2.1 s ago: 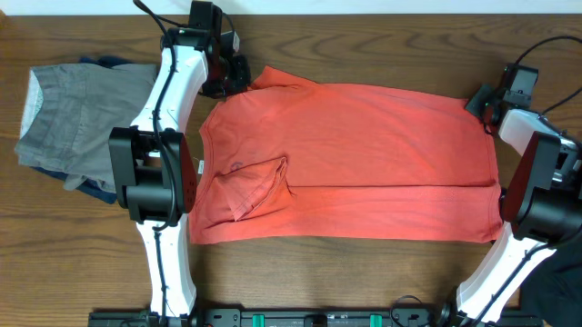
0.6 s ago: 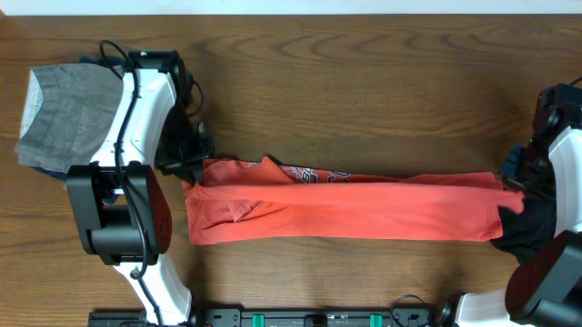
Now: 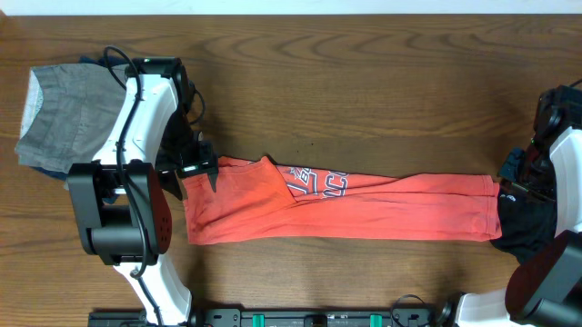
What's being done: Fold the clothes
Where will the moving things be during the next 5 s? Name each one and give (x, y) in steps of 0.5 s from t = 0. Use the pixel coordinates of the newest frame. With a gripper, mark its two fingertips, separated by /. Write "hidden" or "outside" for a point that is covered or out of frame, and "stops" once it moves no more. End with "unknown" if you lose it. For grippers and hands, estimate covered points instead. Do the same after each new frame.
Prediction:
red printed T-shirt: (335, 205) (335, 205) (335, 205) (335, 205) (334, 205) (334, 201) (333, 198) (333, 198) (334, 198) (342, 197) (349, 196)
robot's left gripper: (183, 198)/(214, 192) (205, 192)/(235, 187) stops
robot's right gripper: (512, 192)/(527, 200) (489, 208)/(513, 219) (465, 213)/(496, 226) (475, 207)/(505, 219) (473, 212)/(502, 224) (475, 205)/(505, 217) (462, 170)/(495, 181) (465, 174)/(499, 177) (464, 176)/(493, 178) (471, 183)/(478, 183) (498, 187)/(498, 187)

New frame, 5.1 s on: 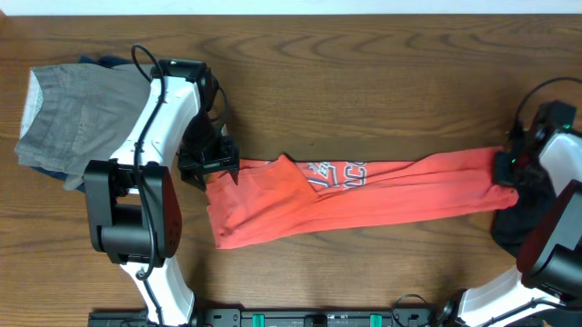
red printed T-shirt: (351, 196) (341, 197) (332, 197) (327, 198) (327, 198) (327, 198) (329, 198) (330, 195) (311, 182) (296, 175) (318, 179)
robot's left gripper: (207, 189)/(236, 184) (200, 186)/(228, 179) (200, 186)/(229, 179) (200, 186)/(229, 179) (200, 186)/(229, 179) (194, 193)/(236, 183) (221, 221)/(260, 212) (246, 218)/(248, 218) (208, 168)/(210, 168) (238, 153)/(240, 153) (312, 161)/(317, 162)
robot's right gripper: (507, 180)/(507, 180) (487, 158)/(487, 158) (420, 167)/(420, 167) (388, 176)/(388, 176) (370, 183)/(393, 177) (388, 180)/(417, 175) (399, 176)/(432, 173) (400, 176)/(432, 173) (405, 175)/(438, 173) (432, 175)/(467, 178) (441, 177)/(476, 181)

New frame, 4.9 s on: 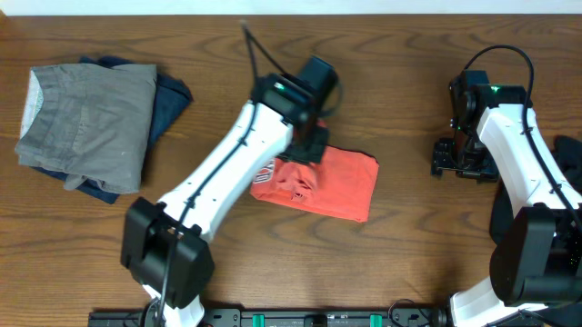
red printed T-shirt: (316, 180) (322, 178) (321, 176) (320, 175) (320, 174) (320, 174) (320, 178) (321, 186) (326, 193) (331, 194) (328, 184)
robot's left gripper: (304, 157)/(309, 158) (329, 176)/(334, 178) (333, 176)/(345, 180) (290, 147)/(311, 149) (242, 123)/(271, 119) (243, 131)/(273, 127) (243, 131)/(273, 127) (243, 130)/(273, 126) (243, 130)/(273, 126) (244, 131)/(274, 127) (262, 130)/(303, 130)
robot's right gripper: (441, 177)/(476, 181) (439, 177)/(474, 181) (435, 177)/(469, 182) (401, 168)/(427, 172) (338, 174)/(359, 170) (339, 189)/(362, 187) (348, 197)/(348, 197) (352, 224)/(352, 224) (365, 235)/(366, 235) (379, 171)/(391, 174) (386, 145)/(404, 147)

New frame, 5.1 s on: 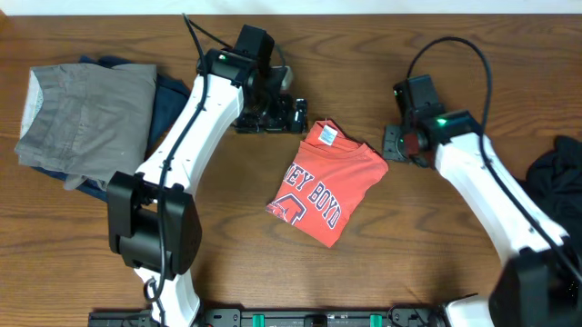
red printed T-shirt: (327, 182) (327, 182) (329, 183) (261, 119) (193, 56) (138, 78) (92, 97) (87, 103) stops
robot's left gripper: (270, 129)/(308, 131) (288, 148)/(319, 153) (322, 161)/(340, 164) (314, 148)/(315, 148) (179, 38)/(181, 37) (75, 56)/(76, 55) (39, 90)/(69, 64) (8, 122)/(32, 83) (152, 88)/(191, 71) (191, 162)/(237, 154) (186, 210)/(235, 206)
robot's right gripper: (390, 148)/(411, 151) (398, 165)/(423, 168) (398, 166)/(423, 169) (399, 168)/(423, 171) (403, 171)/(426, 174) (408, 172)/(432, 175) (408, 172)/(432, 175) (407, 167)/(436, 172) (374, 125)/(416, 136) (383, 182)/(428, 194) (394, 212)/(444, 224)

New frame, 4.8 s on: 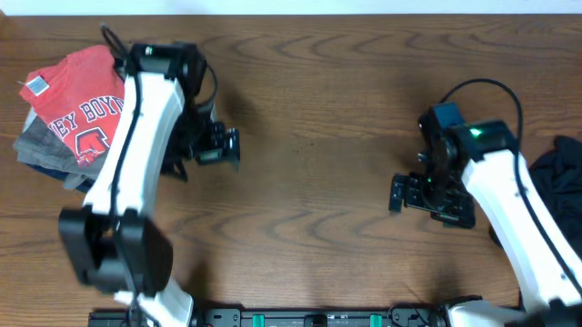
robot's left gripper: (189, 180)/(236, 173) (169, 193)/(222, 195) (143, 202)/(199, 200) stops
robot's right gripper: (393, 212)/(442, 224) (435, 199)/(489, 211) (471, 199)/(528, 219) (473, 198)/(530, 219) (498, 180)/(541, 215) (498, 197)/(529, 229) (464, 188)/(506, 208) (420, 181)/(473, 178) (411, 187)/(463, 178) stops

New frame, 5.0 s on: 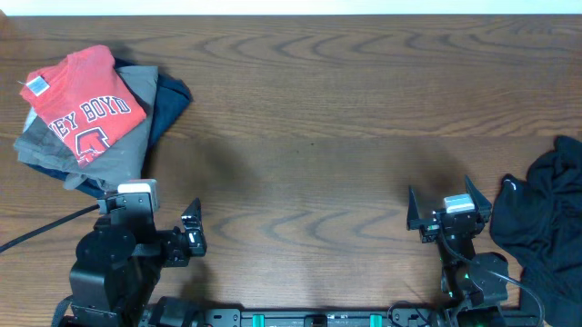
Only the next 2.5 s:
robot's left gripper: (142, 202)/(198, 201) (136, 222)/(188, 212) (152, 194)/(198, 187) (154, 187)/(201, 183) stops

